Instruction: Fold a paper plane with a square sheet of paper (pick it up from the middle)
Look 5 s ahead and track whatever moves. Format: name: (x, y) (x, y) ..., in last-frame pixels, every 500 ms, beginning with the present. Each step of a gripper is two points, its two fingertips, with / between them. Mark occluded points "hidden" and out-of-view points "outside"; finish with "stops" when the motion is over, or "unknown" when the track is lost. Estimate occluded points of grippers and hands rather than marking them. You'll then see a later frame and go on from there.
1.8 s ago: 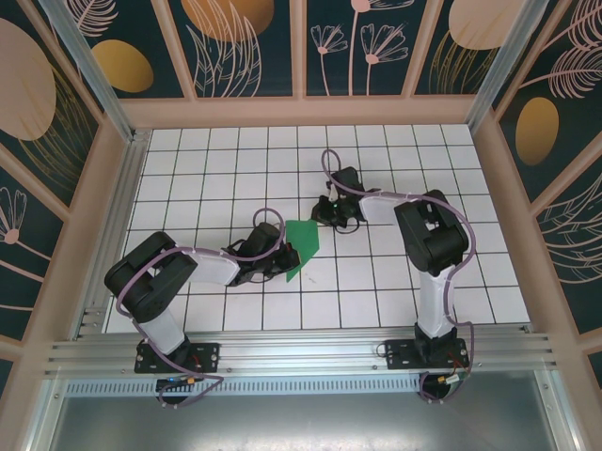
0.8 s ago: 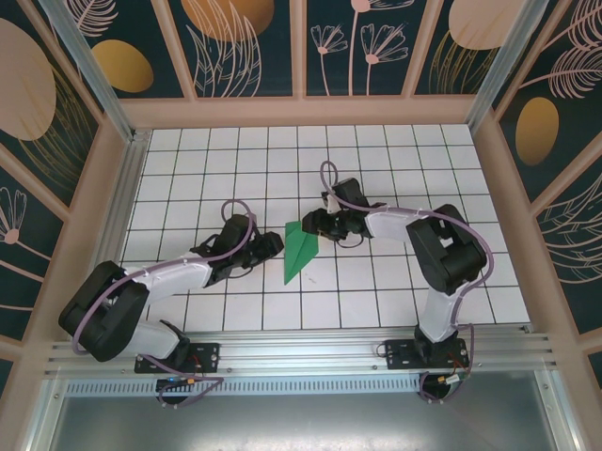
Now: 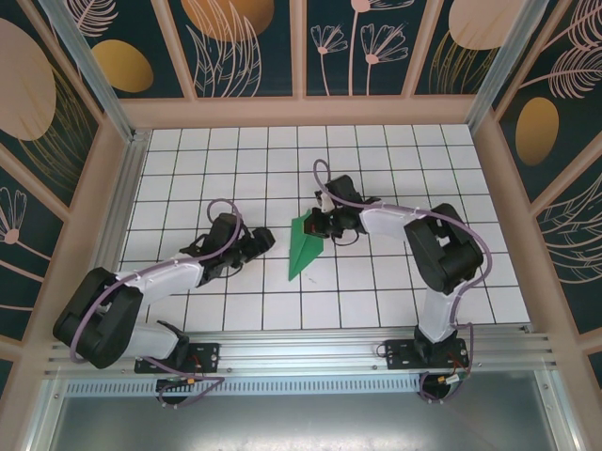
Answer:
green folded paper: (304, 241) (304, 237) (305, 232) (306, 229) (307, 234) (309, 238) (304, 230) (294, 214) (286, 204) (280, 202) (278, 215)
robot's left gripper: (251, 251)/(270, 239) (223, 212)/(244, 197) (197, 192)/(218, 173) (186, 188)/(209, 167) (186, 193)/(209, 173) (206, 220)/(226, 202) (212, 226)/(231, 208) (238, 239)/(254, 225) (260, 224)/(266, 217) (268, 215)/(269, 213) (268, 222)/(268, 221)
robot's right gripper: (304, 231)/(305, 231) (350, 204)/(351, 204) (325, 218)/(326, 217) (295, 236)/(305, 229) (276, 220)/(292, 215) (311, 225)/(326, 224) (305, 222)/(308, 222) (302, 211)/(302, 212) (297, 187)/(297, 188) (292, 188)/(292, 188) (303, 192)/(310, 203)

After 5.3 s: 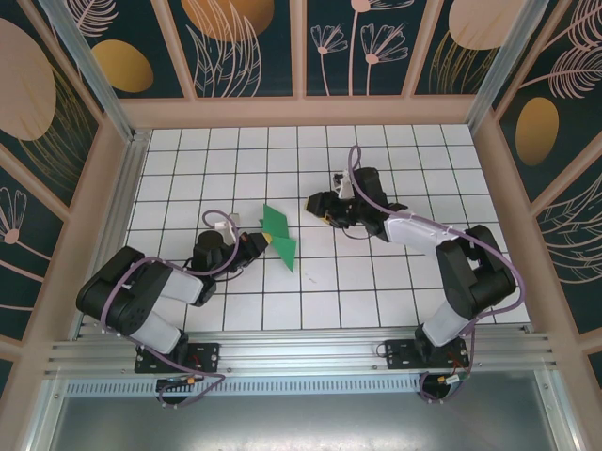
robot's left gripper: (270, 238)/(270, 238) (266, 250)/(266, 250) (264, 250)/(265, 250) (265, 250)/(266, 249) (269, 247)/(272, 243) (271, 247)/(274, 243) (270, 246)/(273, 244) (273, 241)/(276, 238) (276, 241)/(279, 238) (279, 241)/(283, 238) (281, 241)/(285, 237)
robot's right gripper: (305, 206)/(315, 213) (285, 247)/(288, 248) (284, 251)/(286, 251) (285, 253)/(287, 253) (287, 255)/(289, 255) (283, 255)/(289, 255) (281, 255)/(287, 253) (284, 253)/(286, 253) stops

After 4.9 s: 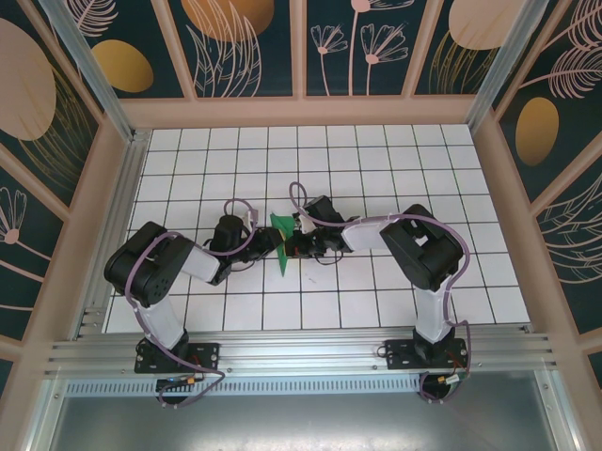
robot's left gripper: (280, 240)/(285, 237) (282, 241)/(285, 238) (281, 242)/(282, 241) (282, 242)/(282, 242) (282, 242)/(282, 242) (282, 242)/(282, 242) (280, 238)/(283, 236) (286, 249)/(290, 247) (286, 253)/(291, 251) stops
robot's right gripper: (286, 253)/(287, 253) (286, 253)/(287, 253) (289, 252)/(290, 252) (289, 235)/(296, 237) (286, 233)/(294, 235) (288, 235)/(289, 235) (289, 234)/(290, 234) stops

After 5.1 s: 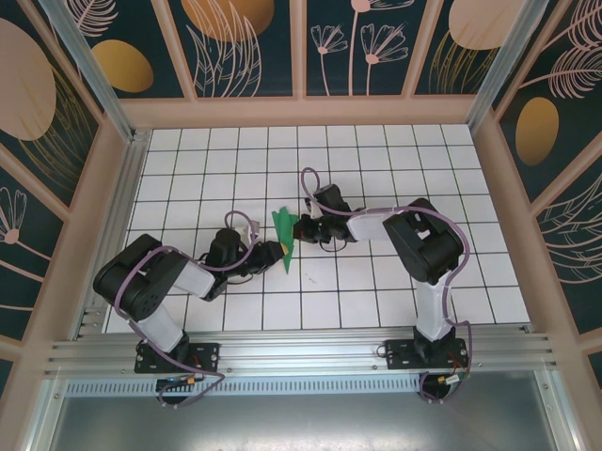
robot's left gripper: (283, 254)/(287, 251) (289, 257)/(293, 253) (291, 257)/(295, 253) stops
robot's right gripper: (294, 235)/(295, 235) (295, 233)/(296, 233) (295, 233)/(296, 233) (293, 232)/(296, 233) (293, 232)/(296, 233) (293, 232)/(296, 233) (293, 232)/(296, 233) (299, 218)/(305, 220) (295, 235)/(302, 236) (292, 236)/(298, 237) (295, 236)/(296, 236)

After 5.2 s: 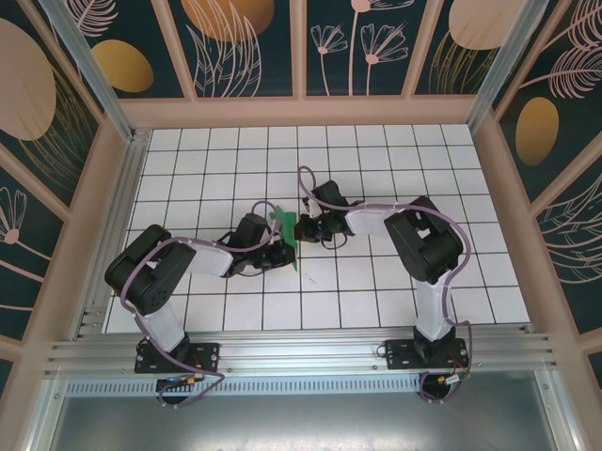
robot's right gripper: (296, 236)/(296, 236) (294, 236)/(295, 236) (294, 236)/(294, 236) (294, 235)/(294, 235) (293, 235)/(293, 235) (293, 235)/(293, 235) (293, 235)/(293, 235) (293, 235)/(293, 235) (292, 234)/(293, 234) (292, 224)/(299, 225) (289, 225)/(291, 225)

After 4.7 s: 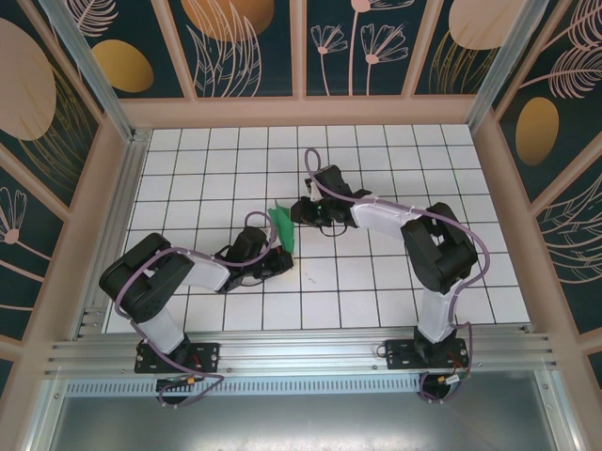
robot's left gripper: (293, 262)/(293, 262) (293, 262)/(294, 262) (293, 263)/(294, 262) (293, 263)/(294, 262) (294, 263)/(294, 262) (286, 255)/(288, 254) (280, 227)/(282, 226) (280, 216)/(282, 214) (281, 217)/(283, 215) (276, 221)/(280, 219) (277, 221)/(278, 220)
robot's right gripper: (292, 218)/(298, 219) (291, 230)/(293, 230) stops

